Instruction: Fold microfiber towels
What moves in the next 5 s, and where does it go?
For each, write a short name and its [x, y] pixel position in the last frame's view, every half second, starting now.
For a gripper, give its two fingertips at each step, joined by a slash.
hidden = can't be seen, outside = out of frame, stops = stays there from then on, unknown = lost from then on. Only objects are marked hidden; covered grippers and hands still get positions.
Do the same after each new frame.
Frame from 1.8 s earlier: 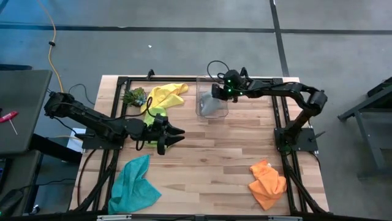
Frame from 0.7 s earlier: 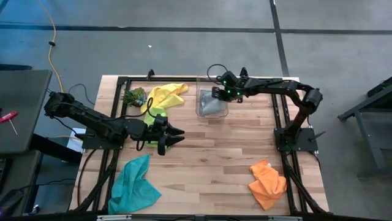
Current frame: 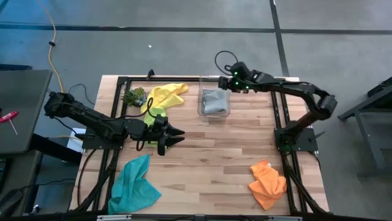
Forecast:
robot's left gripper: [185, 133]/[185, 139] [184, 131]/[184, 136] [172, 109]/[171, 115] [174, 109]/[173, 116] [174, 110]/[173, 116] [174, 116]/[174, 123] [174, 132]/[172, 139] [171, 146]/[169, 154] [150, 176]/[146, 183] [151, 189]/[146, 195] [158, 187]/[153, 193]
robot's right gripper: [220, 86]/[227, 88] [234, 99]/[241, 95] [235, 120]/[236, 114] stops

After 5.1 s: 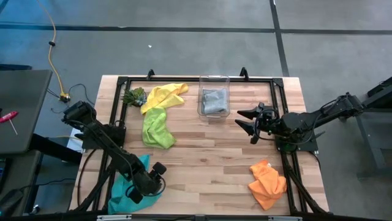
teal microfiber towel: [132, 187] [132, 187] [136, 185] [152, 179] [174, 173] [184, 168] stops
robot's left gripper: [159, 187]/[154, 193] [159, 186]/[155, 191] [161, 184]/[161, 185] [177, 172]/[177, 172] [202, 151]/[202, 151] [204, 148]/[204, 148] stops
robot's right gripper: [235, 120]/[237, 112] [235, 120]/[237, 112] [235, 120]/[237, 112] [235, 120]/[237, 112] [235, 120]/[237, 112] [223, 145]/[224, 139] [214, 150]/[216, 143] [209, 152]/[210, 144] stops

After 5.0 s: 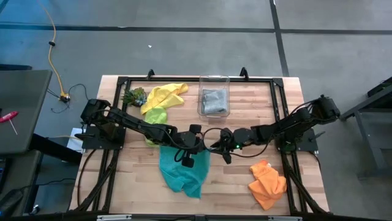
robot's left gripper: [205, 148]/[205, 148] [205, 148]/[205, 148] [205, 148]/[205, 148] [205, 148]/[205, 148] [205, 147]/[205, 147] [205, 147]/[205, 147] [202, 141]/[202, 144] [190, 127]/[190, 135] [182, 126]/[182, 134] [178, 128]/[179, 135] [178, 128]/[179, 135]
robot's right gripper: [210, 151]/[210, 147] [209, 150]/[209, 146] [202, 154]/[203, 151] [207, 152]/[207, 148] [209, 152]/[209, 148] [209, 151]/[209, 151] stops

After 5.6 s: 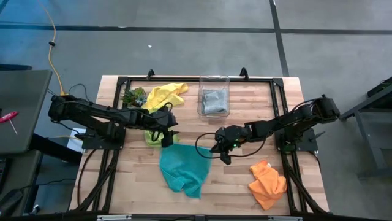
teal microfiber towel: [185, 168] [185, 168] [185, 168] [185, 168] [185, 168] [185, 168] [185, 168] [187, 162] [191, 152] [193, 135] [197, 137]
robot's left gripper: [177, 124]/[179, 131] [175, 129]/[176, 135] [168, 137]/[168, 144] [162, 141]/[161, 147] [162, 145]/[160, 151] [163, 145]/[161, 152] [164, 145]/[164, 148] [163, 146]/[163, 147] [168, 141]/[168, 142] [168, 120]/[168, 120] [166, 134]/[166, 134]
robot's right gripper: [210, 152]/[210, 152] [210, 152]/[210, 152] [210, 152]/[210, 152] [210, 151]/[210, 151] [210, 151]/[210, 151] [210, 151]/[210, 151] [210, 151]/[210, 151] [210, 151]/[210, 151] [212, 145]/[212, 145] [222, 130]/[222, 130] [231, 132]/[231, 132]

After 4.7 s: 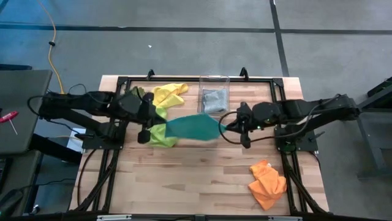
teal microfiber towel: [194, 127] [198, 144] [202, 157] [206, 170] [206, 167] [206, 166] [207, 165] stops
robot's left gripper: [166, 123]/[166, 123] [168, 143]/[168, 143] [174, 172]/[174, 172] [174, 190]/[174, 190] [181, 171]/[181, 171] [185, 158]/[185, 158] [186, 154]/[186, 154] [184, 150]/[184, 150] [182, 148]/[182, 148] [181, 148]/[181, 149] [177, 143]/[177, 147]
robot's right gripper: [226, 128]/[226, 128] [233, 140]/[233, 140] [236, 172]/[236, 172] [236, 199]/[236, 199] [235, 179]/[235, 179] [232, 165]/[232, 165] [231, 159]/[231, 159] [235, 153]/[235, 153] stops

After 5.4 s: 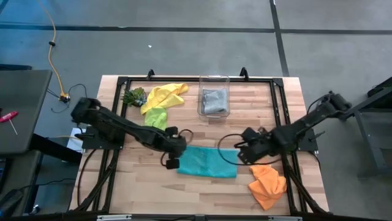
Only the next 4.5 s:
teal microfiber towel: [207, 161] [207, 161] [207, 161] [207, 161] [207, 161] [207, 161] [207, 161] [212, 159] [217, 157] [214, 157]
robot's left gripper: [181, 148]/[181, 152] [179, 147]/[179, 150] [173, 134]/[172, 138] [163, 132]/[161, 138] [165, 133]/[163, 139] [165, 131]/[164, 136] stops
robot's right gripper: [241, 148]/[246, 142] [238, 157]/[241, 154] [230, 154]/[233, 151] [227, 154]/[230, 152] [230, 163]/[237, 161] [230, 165]/[237, 164] [231, 162]/[234, 162] [234, 158]/[234, 158] [238, 155]/[238, 155] [218, 153]/[218, 153]

